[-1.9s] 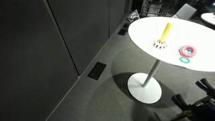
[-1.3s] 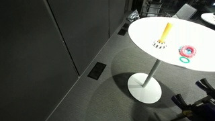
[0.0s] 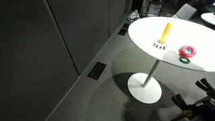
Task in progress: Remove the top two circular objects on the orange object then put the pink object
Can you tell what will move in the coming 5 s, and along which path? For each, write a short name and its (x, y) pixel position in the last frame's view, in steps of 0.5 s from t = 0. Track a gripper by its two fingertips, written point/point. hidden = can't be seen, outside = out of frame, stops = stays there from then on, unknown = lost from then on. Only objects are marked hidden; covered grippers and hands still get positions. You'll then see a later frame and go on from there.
gripper: outside outside/(204, 3) (207, 7)/(195, 9) (202, 7)/(190, 9) (189, 14)/(176, 15) (182, 24)/(169, 24) (179, 32)/(167, 32) (173, 37)/(162, 38) (169, 39)/(158, 40) (167, 39)/(156, 40) (166, 41)/(155, 42)

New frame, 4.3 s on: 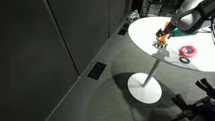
orange post with striped base: (164, 36) (163, 35) (163, 35) (163, 35) (162, 34) (161, 33) stops
green and black ring: (161, 43) (161, 43) (161, 43) (161, 41) (162, 35) (164, 26) (168, 19) (175, 13) (181, 14) (187, 23) (189, 32)
white ring with black dots: (162, 42) (162, 41) (161, 41) (161, 40) (163, 33) (165, 24) (169, 17) (175, 11) (182, 12) (188, 22) (189, 30)
gripper: (167, 39)/(157, 40) (166, 41)/(155, 41) (165, 42)/(156, 42) (164, 41)/(157, 41) (167, 35)/(159, 35) (168, 26)/(160, 26) (170, 18)/(162, 18) (177, 11)/(168, 11) (187, 13)/(177, 13) (193, 24)/(183, 23) (195, 36)/(185, 36)

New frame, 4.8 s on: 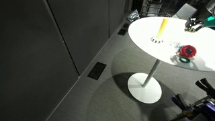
green and black ring: (190, 30) (188, 35) (186, 40) (185, 45) (186, 45) (188, 46) stops
white ring with black dots: (190, 28) (187, 33) (184, 38) (181, 41) stops
gripper: (195, 31)/(185, 31) (195, 40)/(185, 40) (195, 43)/(184, 43) (196, 43)/(182, 43) (195, 40)/(182, 41) (201, 42)/(187, 42) (207, 44)/(192, 44) (207, 46)/(193, 47) (205, 48)/(191, 49) (203, 49)/(189, 50) (197, 50)/(190, 51)

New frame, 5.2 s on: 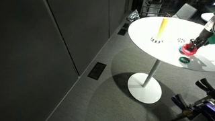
pink ring: (189, 49) (189, 37) (189, 24) (182, 15) (175, 13) (170, 14) (168, 14) stops
gripper: (195, 50)/(191, 50) (197, 41)/(192, 41) (195, 26)/(191, 26) (188, 17)/(183, 17) (180, 15)/(176, 15) (175, 17)/(171, 17) (173, 17)/(169, 17) (173, 19)/(169, 18) (174, 17)/(170, 16) (174, 16)/(170, 15) (174, 18)/(170, 17)

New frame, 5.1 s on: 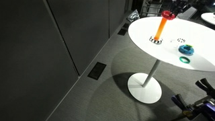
pink ring: (168, 15) (168, 16) (168, 15) (169, 15) (169, 16) (169, 15) (169, 15) (167, 17) (166, 17) (164, 18) (163, 17)
gripper: (173, 18)/(170, 18) (173, 19)/(169, 19) (174, 18)/(170, 17) (175, 18)/(171, 18) (174, 19)/(170, 19) (175, 18)/(171, 18) (175, 18)/(171, 17) (174, 19)/(169, 19) (177, 19)/(167, 18) (178, 17)/(166, 16) (177, 16)/(164, 15)

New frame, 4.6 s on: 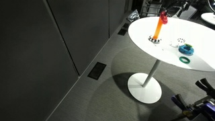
gripper: (178, 17)/(165, 16) (176, 16)/(164, 15) (176, 15)/(164, 14) (179, 15)/(166, 14) (179, 15)/(166, 14) (180, 15)/(167, 14) (182, 14)/(170, 14) (181, 13)/(168, 12) (179, 12)/(167, 11) (178, 14)/(166, 13) (178, 14)/(166, 13)

